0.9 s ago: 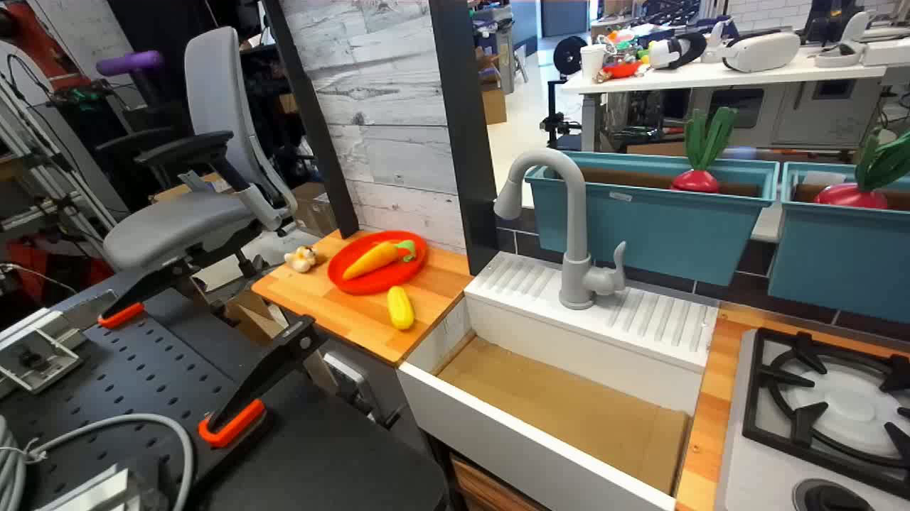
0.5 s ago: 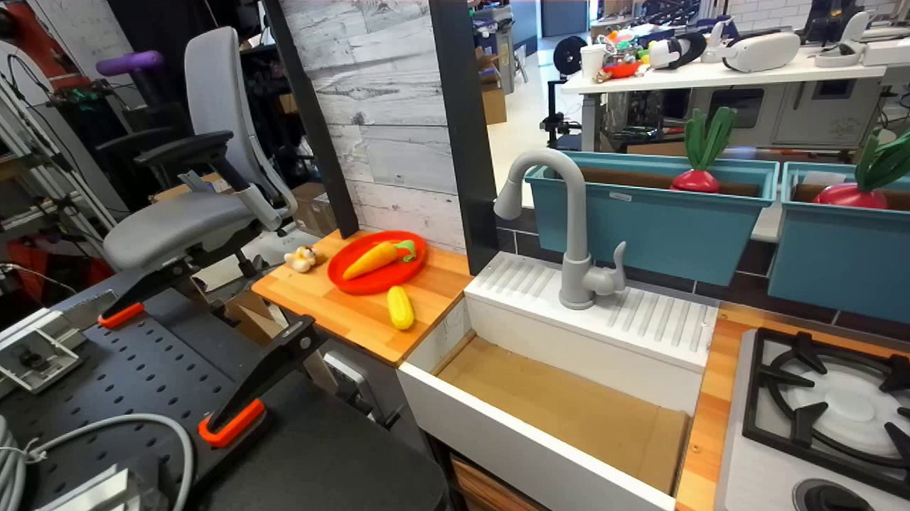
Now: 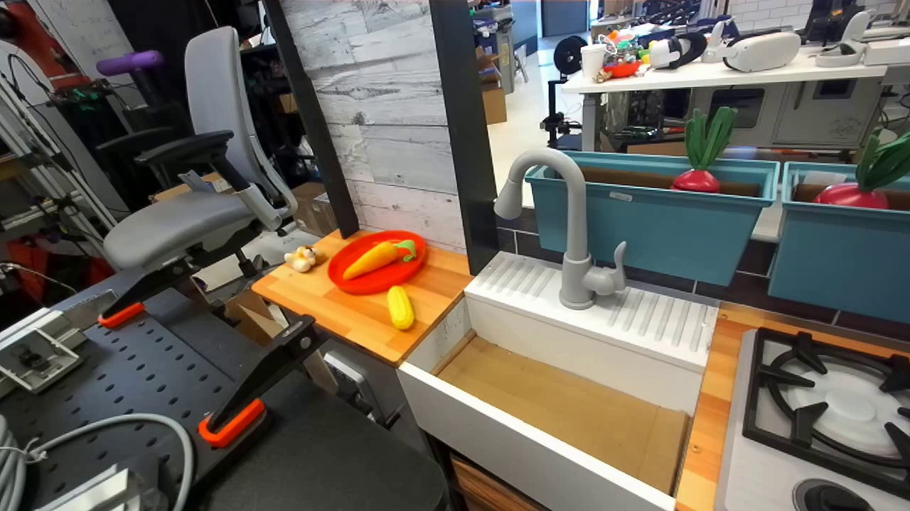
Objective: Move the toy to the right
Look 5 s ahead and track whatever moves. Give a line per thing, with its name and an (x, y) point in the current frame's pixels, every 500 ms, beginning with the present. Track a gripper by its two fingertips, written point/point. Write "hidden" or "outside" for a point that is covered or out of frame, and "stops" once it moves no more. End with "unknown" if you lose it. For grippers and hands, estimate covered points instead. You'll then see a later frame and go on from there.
small white and tan toy: (300, 260) (300, 260) (300, 260) (300, 260) (300, 260) (300, 260) (302, 260) (307, 258) (301, 233) (327, 207) (371, 199)
gripper: outside (189, 14)/(146, 19) (240, 110)/(198, 107) (278, 193)/(239, 181) (294, 235)/(257, 221) (305, 258)/(271, 245) (313, 273)/(286, 264) (304, 271)/(296, 269) (291, 252)/(287, 251) (314, 213)/(310, 213) (367, 211)/(362, 210)

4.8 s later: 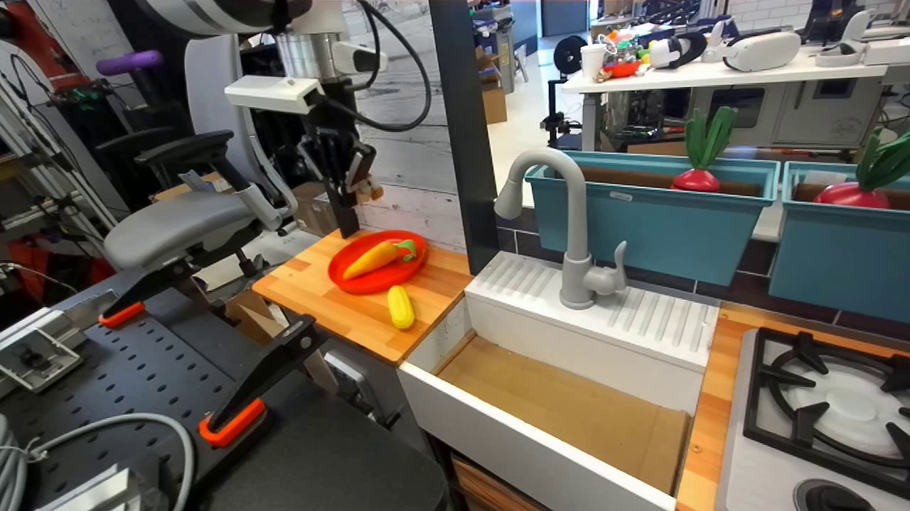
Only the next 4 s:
small white and tan toy: (364, 190) (383, 212) (401, 234) (410, 242) (417, 248) (427, 256) (434, 264) (440, 268) (444, 270)
gripper: (351, 206)/(347, 205) (380, 227)/(376, 225) (389, 248)/(385, 246) (394, 259)/(391, 256) (407, 261)/(404, 259) (413, 270)/(410, 268) (420, 277)/(418, 275) (422, 287)/(418, 284) (432, 286)/(413, 272)

